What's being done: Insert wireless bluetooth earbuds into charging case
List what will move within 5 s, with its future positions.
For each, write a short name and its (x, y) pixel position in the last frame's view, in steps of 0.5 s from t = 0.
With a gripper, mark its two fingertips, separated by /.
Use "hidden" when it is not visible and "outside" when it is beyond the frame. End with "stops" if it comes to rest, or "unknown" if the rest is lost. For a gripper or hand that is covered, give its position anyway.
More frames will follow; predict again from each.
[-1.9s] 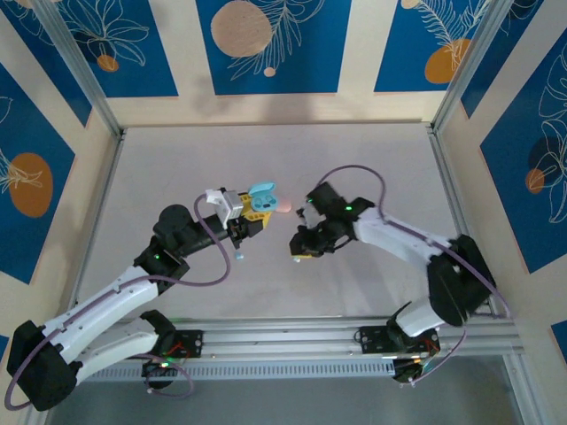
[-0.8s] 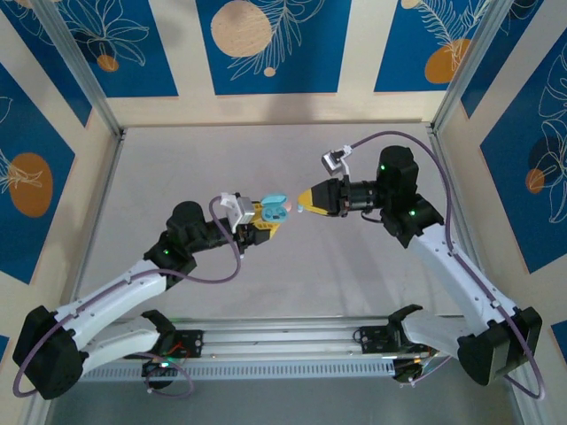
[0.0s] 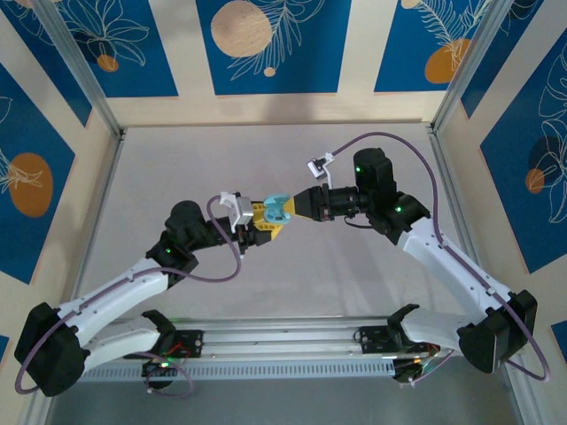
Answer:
blue earbud charging case: (277, 210) (278, 210) (278, 210) (267, 204) (252, 196) (237, 189) (218, 189) (208, 188) stops
light blue earbud: (283, 212) (283, 212) (283, 212) (273, 206) (259, 198) (245, 189) (226, 189) (216, 187) stops
robot's left gripper: (278, 212)/(281, 222) (279, 212)/(282, 223) (279, 212)/(283, 222) (279, 210)/(282, 220) (261, 197)/(267, 206) (237, 191)/(245, 200) (217, 191)/(226, 200) (207, 190)/(217, 199) stops
robot's right gripper: (286, 199)/(288, 200) (287, 200)/(290, 201) (287, 199)/(294, 200) (289, 200)/(299, 201) (312, 190)/(321, 192) (285, 225)/(295, 228) (246, 240)/(257, 239) (237, 246)/(247, 242) (239, 248)/(246, 244) stops

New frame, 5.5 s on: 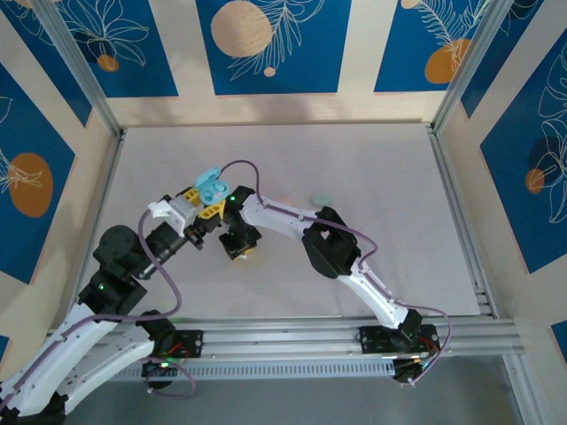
blue earbud charging case: (212, 187) (213, 187) (221, 189) (232, 190) (233, 189) (235, 190) (258, 200) (277, 207) (280, 208) stops
light blue earbud: (220, 186) (221, 186) (229, 189) (240, 191) (241, 190) (243, 191) (265, 203) hidden hidden hidden hidden
light blue earbud: (243, 256) (252, 258) (275, 263) (301, 270) (302, 271) (297, 263) (298, 223) (281, 211) (275, 211) stops
robot's left gripper: (211, 190)/(220, 199) (212, 189)/(222, 198) (221, 191)/(230, 200) (230, 192)/(239, 201) (231, 191)/(239, 200) (231, 192)/(240, 201) (258, 204)/(265, 213) (279, 208)/(284, 219) stops
robot's right gripper: (241, 251)/(248, 246) (243, 249)/(248, 246) (280, 254)/(286, 252) (302, 263)/(308, 262) (301, 262)/(308, 260) (301, 260)/(306, 258) (300, 201)/(304, 203) (285, 202)/(288, 204) (278, 196)/(282, 197) stops

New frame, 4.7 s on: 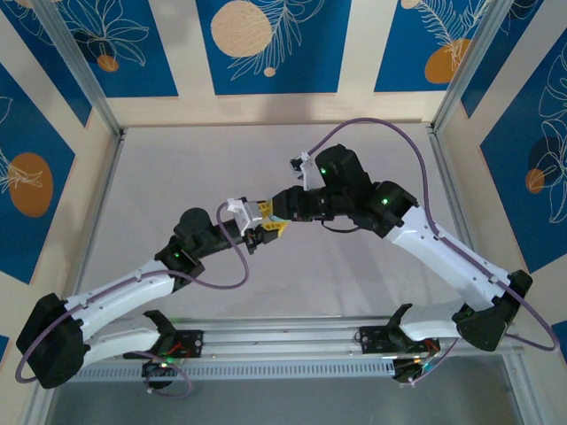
blue earbud charging case: (282, 208) (282, 208) (279, 206) (279, 206) (285, 214) (290, 221) (290, 220) (288, 216) (294, 222) (300, 235) (295, 236)
light blue earbud: (276, 212) (276, 212) (273, 212) (274, 211) (280, 218) (285, 223) (285, 224) hidden hidden hidden hidden
robot's left gripper: (281, 209)/(286, 219) (280, 209)/(285, 219) (279, 208)/(284, 218) (279, 208)/(284, 218) (285, 218)/(289, 228) (290, 221)/(293, 232) (289, 219)/(293, 230) (288, 212)/(292, 223) (284, 205)/(294, 229) (246, 207)/(269, 225) (211, 205)/(239, 215)
robot's right gripper: (275, 200)/(281, 200) (276, 200)/(283, 200) (276, 198)/(285, 198) (285, 193)/(295, 193) (310, 183)/(320, 188) (296, 191)/(308, 198) (295, 198)/(307, 203) (291, 203)/(300, 210) (295, 203)/(298, 206) (304, 230)/(308, 235) (300, 226)/(309, 233)

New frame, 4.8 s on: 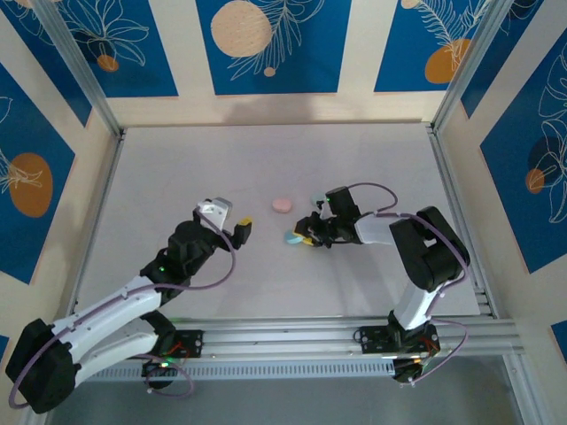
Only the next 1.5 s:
robot's left gripper: (219, 203)/(247, 215) (185, 205)/(218, 212) (163, 211)/(195, 212) (165, 205)/(195, 205)
robot's right gripper: (299, 229)/(304, 233) (326, 216)/(342, 224) (378, 214)/(401, 218) (364, 199)/(393, 201)

